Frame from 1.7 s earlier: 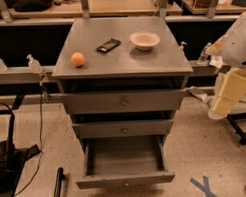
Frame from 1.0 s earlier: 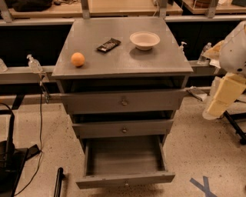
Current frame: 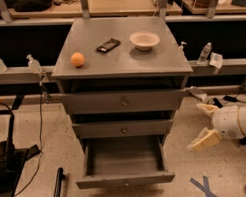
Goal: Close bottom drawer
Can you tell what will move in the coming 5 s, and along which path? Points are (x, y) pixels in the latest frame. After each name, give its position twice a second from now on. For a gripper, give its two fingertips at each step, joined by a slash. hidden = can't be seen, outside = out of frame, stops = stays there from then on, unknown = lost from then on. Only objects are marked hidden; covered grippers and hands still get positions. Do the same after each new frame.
robot gripper with yellow fingers: (197, 105)/(188, 149) (192, 110)/(186, 150) (186, 118)/(182, 156) (179, 127)/(179, 164) (172, 134)/(173, 172) (164, 140)/(168, 180) (159, 146)/(165, 185) (155, 150)/(163, 189) (155, 159)/(159, 188) (154, 170)/(156, 184) (153, 177)/(154, 179)

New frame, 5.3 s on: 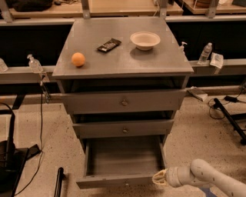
grey wooden drawer: (125, 162) (125, 162) (125, 162) (125, 161) (125, 160) (125, 160) (125, 158) (125, 157) (125, 154) (125, 152) (125, 151)
robot gripper with yellow fingers: (152, 178)/(153, 181) (150, 183)/(151, 186) (149, 188)/(149, 190) (147, 188)/(147, 190) (146, 181)/(146, 183) (145, 181)/(145, 183) (142, 177)/(143, 179) (142, 177)/(142, 179) (141, 173)/(142, 174) (141, 169)/(141, 171) (140, 167)/(140, 169)

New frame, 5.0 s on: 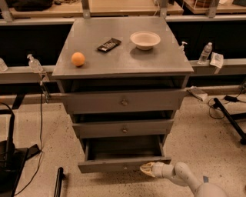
grey wooden drawer: (125, 151) (124, 149) (124, 147) (124, 146) (123, 144) (123, 143) (123, 143) (123, 141) stops
robot gripper with yellow fingers: (140, 167)/(140, 169) (140, 163)/(140, 165) (138, 161)/(139, 163) (138, 159)/(139, 161) (138, 156)/(138, 158) (137, 156)/(138, 158) (136, 155)/(137, 157) (136, 154)/(136, 156) (136, 154)/(136, 156) (135, 153)/(135, 155) (135, 152)/(135, 154)

